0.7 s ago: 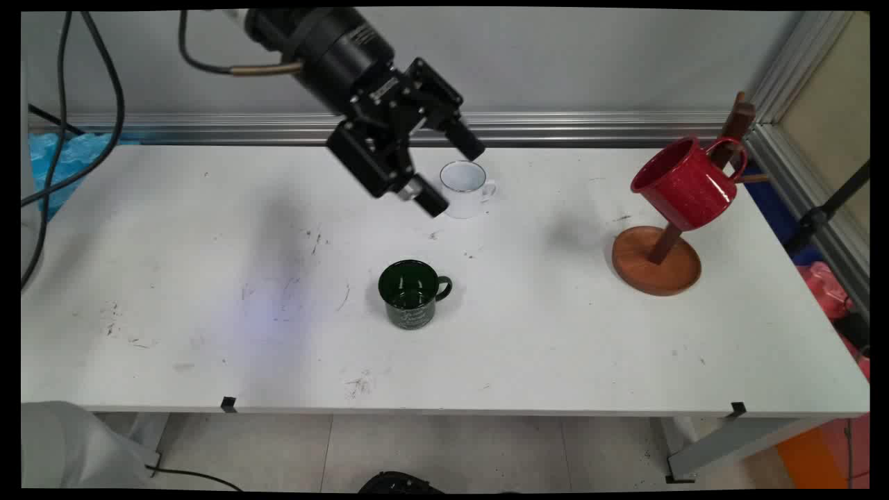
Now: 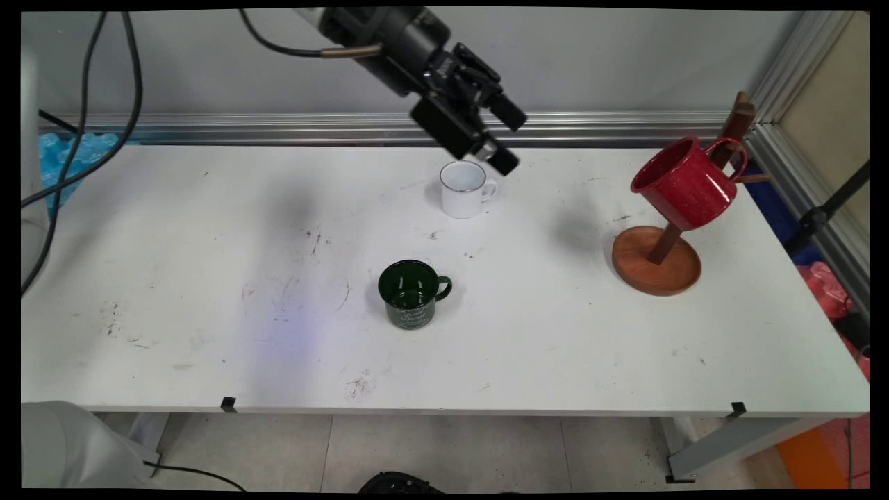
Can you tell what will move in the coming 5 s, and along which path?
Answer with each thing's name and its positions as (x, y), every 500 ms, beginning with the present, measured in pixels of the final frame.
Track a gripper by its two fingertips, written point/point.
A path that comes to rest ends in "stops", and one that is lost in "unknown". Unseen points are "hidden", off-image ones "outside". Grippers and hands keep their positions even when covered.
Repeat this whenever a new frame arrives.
red enamel mug: (688, 183) (688, 183) (688, 183) (688, 183) (688, 183) (688, 183) (688, 183) (694, 181) (708, 177) (712, 169) (679, 158)
black two-finger gripper: (510, 167)/(520, 124) (552, 163)/(552, 123) (593, 161)/(585, 124) (629, 168)/(618, 131) (660, 182)/(647, 144) (678, 197)/(666, 159) (691, 201)/(683, 177) (701, 200)/(696, 189) (710, 199)/(704, 188) (708, 194)/(702, 183) (672, 185)/(668, 174)

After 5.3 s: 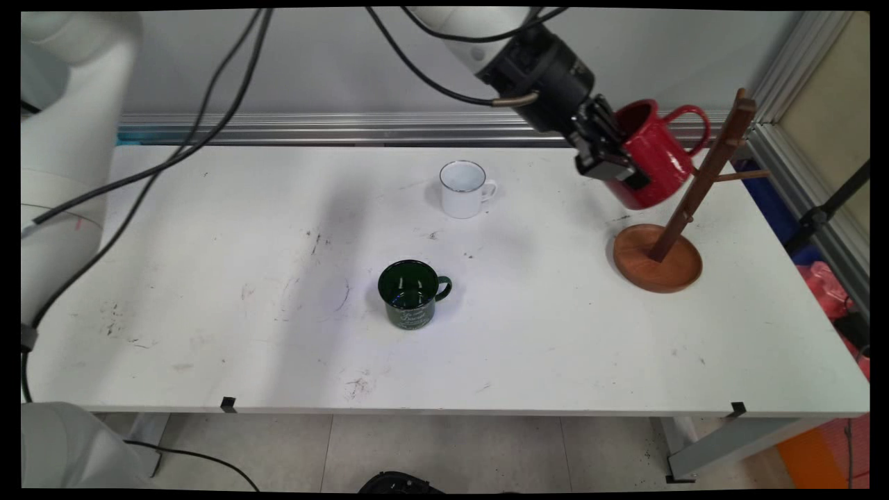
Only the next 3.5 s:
red enamel mug: (649, 153) (592, 152) (536, 151) (502, 156) (474, 168) (460, 194) (450, 215) (447, 228)
black two-finger gripper: (643, 182)/(640, 171) (585, 182)/(583, 171) (528, 182)/(526, 171) (494, 187)/(494, 176) (468, 199)/(469, 187) (452, 223)/(454, 213) (442, 243)/(444, 233) (441, 255)/(442, 245)

